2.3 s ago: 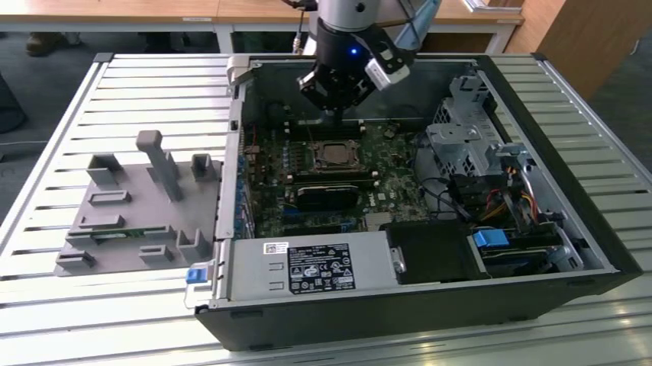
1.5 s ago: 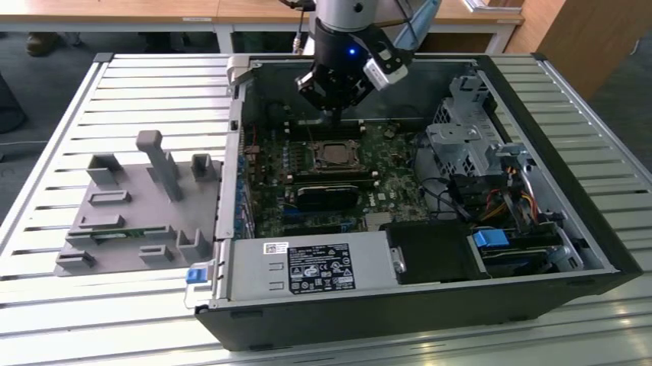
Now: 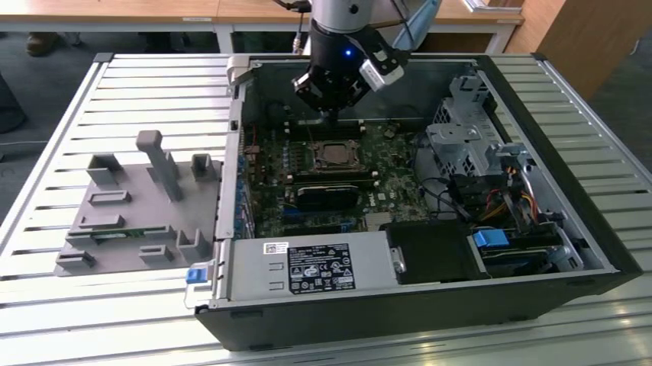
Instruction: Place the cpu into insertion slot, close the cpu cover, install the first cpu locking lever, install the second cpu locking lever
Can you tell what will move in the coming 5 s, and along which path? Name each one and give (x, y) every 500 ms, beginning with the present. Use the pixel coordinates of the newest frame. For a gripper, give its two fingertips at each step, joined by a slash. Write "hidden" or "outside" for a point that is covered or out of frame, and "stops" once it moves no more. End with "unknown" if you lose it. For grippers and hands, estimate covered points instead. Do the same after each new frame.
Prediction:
gripper: (330, 129)/(330, 129) (327, 129)/(327, 129) (326, 129)/(326, 129) (324, 129)/(324, 129) (321, 130)/(321, 130) (317, 130)/(317, 130) (315, 131)/(315, 131) (310, 131)/(310, 131) (303, 132)/(303, 132) stops

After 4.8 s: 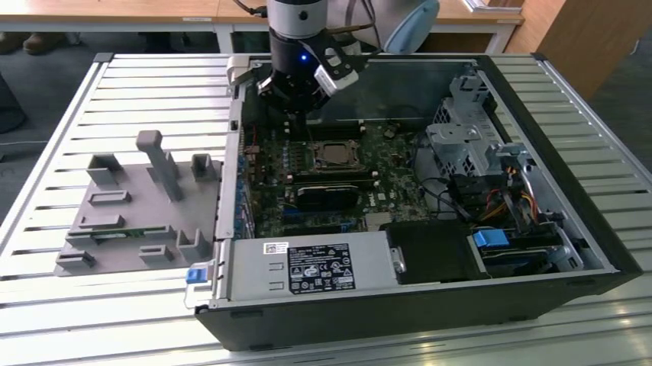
metal cpu locking lever: (310, 133) (312, 133) (315, 132) (317, 132) (320, 131) (331, 134) stops
gripper: (300, 131)/(300, 131) (299, 128)/(299, 128) (299, 126)/(299, 126) (304, 125)/(304, 125) (312, 126)/(312, 126) (319, 127)/(318, 127) (320, 128)/(320, 128) (320, 125)/(319, 125) (321, 126)/(320, 126) (325, 128)/(324, 128) (327, 130)/(327, 130)

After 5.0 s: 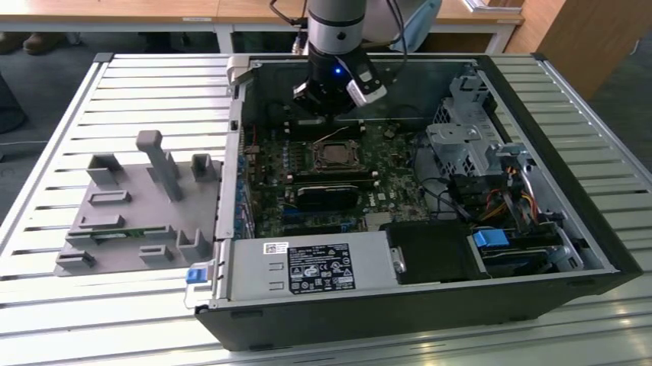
gripper: (327, 130)/(327, 130) (330, 131)/(330, 131) (332, 132)/(331, 132) (333, 132)/(333, 132) (336, 132)/(335, 132) (339, 133)/(338, 133) (340, 135)/(340, 135) (341, 136)/(340, 136) stops

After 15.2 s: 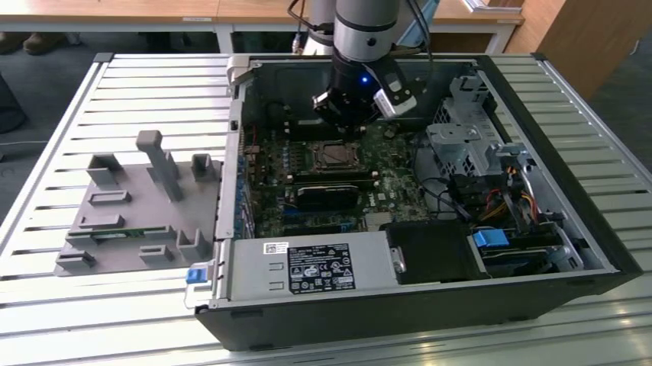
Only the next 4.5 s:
gripper: (346, 143)/(346, 143) (347, 149)/(347, 149) (348, 152)/(347, 152) (348, 154)/(347, 154) (348, 158)/(348, 158) (346, 160)/(346, 160) (338, 160)/(337, 160) (332, 162)/(331, 162) (327, 165)/(327, 165) (327, 168)/(326, 168)

